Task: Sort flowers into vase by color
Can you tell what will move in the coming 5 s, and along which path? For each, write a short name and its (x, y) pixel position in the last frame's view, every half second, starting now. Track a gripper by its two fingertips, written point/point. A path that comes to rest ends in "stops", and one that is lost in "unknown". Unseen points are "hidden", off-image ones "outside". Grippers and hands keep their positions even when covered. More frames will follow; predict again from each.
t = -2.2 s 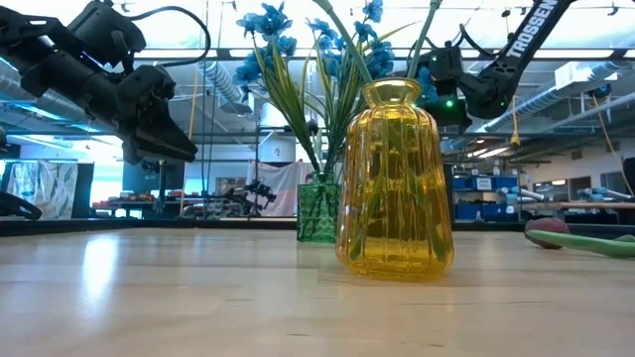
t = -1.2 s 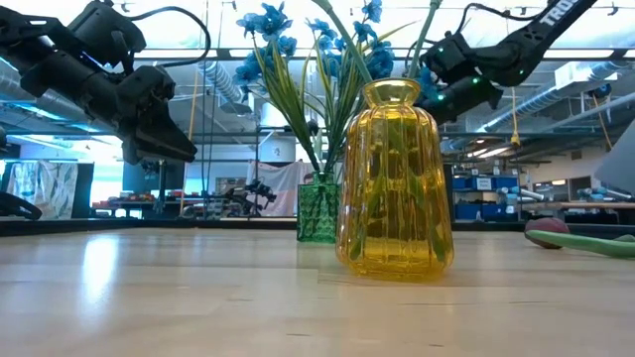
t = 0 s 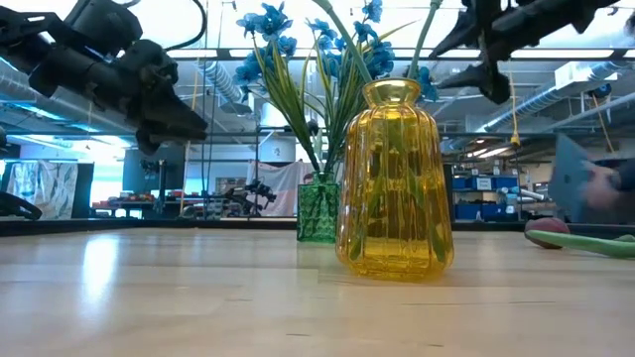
red tulip with green stem: (583, 239) (583, 239) (583, 239) (583, 239) (583, 239) (583, 239) (583, 239) (583, 235) (583, 217) (575, 177) (526, 92)
robot's left gripper: (207, 137)/(207, 127) (156, 175)/(155, 162) (177, 165)/(180, 151) (192, 159)/(196, 147) (191, 160)/(195, 149) (191, 159)/(194, 150) stops
robot's right gripper: (429, 58)/(437, 87) (434, 25)/(442, 61) (525, 52)/(546, 90) (610, 131)/outside outside outside outside outside outside outside (507, 83)/(508, 84)

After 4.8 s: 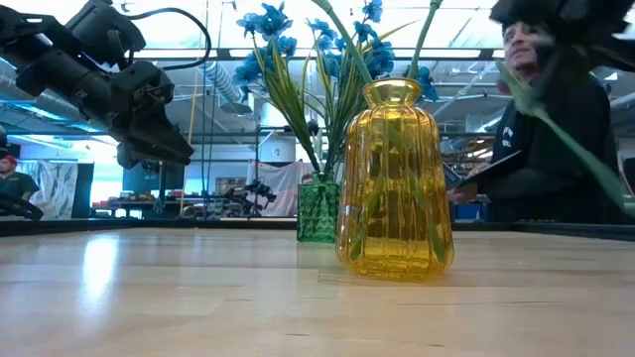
red tulip with green stem: (564, 137) (470, 24) (419, 25) (403, 28) hidden hidden hidden (388, 53) (396, 64) (404, 84) (401, 99)
robot's left gripper: (189, 162)/(191, 154) (189, 163)/(191, 154) (180, 173)/(182, 165) (179, 174)/(180, 166) (179, 174)/(180, 166) (178, 174)/(179, 167) (171, 185)/(173, 181) stops
robot's right gripper: (540, 113)/(541, 114) (467, 47)/(468, 48) (426, 3)/(427, 4) outside outside outside outside outside outside outside outside

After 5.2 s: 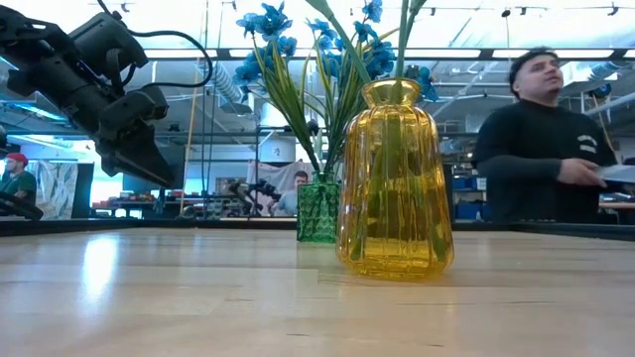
red tulip with green stem: (399, 104) (399, 113) (403, 119) stops
robot's left gripper: (171, 186)/(173, 181) (170, 186)/(173, 181) (170, 186)/(172, 181) (165, 190)/(167, 185) (174, 171)/(173, 161) (188, 125)/(189, 113) (165, 113)/(166, 104) (156, 111)/(157, 102) (162, 103)/(163, 95) (178, 98)/(177, 89) (186, 123)/(185, 116)
robot's right gripper: outside outside outside outside outside outside outside outside outside outside/(495, 25) (509, 17)/(499, 39)

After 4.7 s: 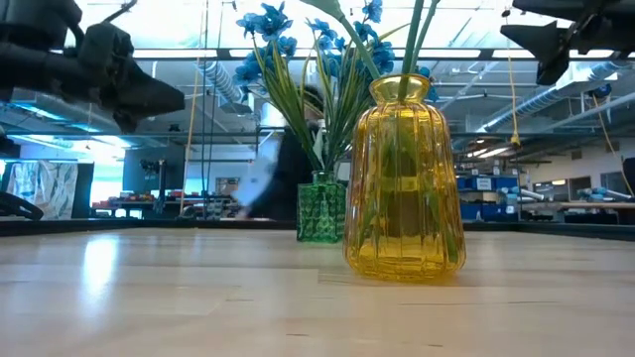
robot's left gripper: (185, 104)/(184, 96) (185, 128)/(184, 123) (178, 158)/(175, 153) (168, 193)/(167, 185) (174, 182)/(173, 173) stops
robot's right gripper: (512, 5)/(500, 30) (503, 36)/(495, 56) (501, 86)/(491, 106) (497, 107)/(489, 125) stops

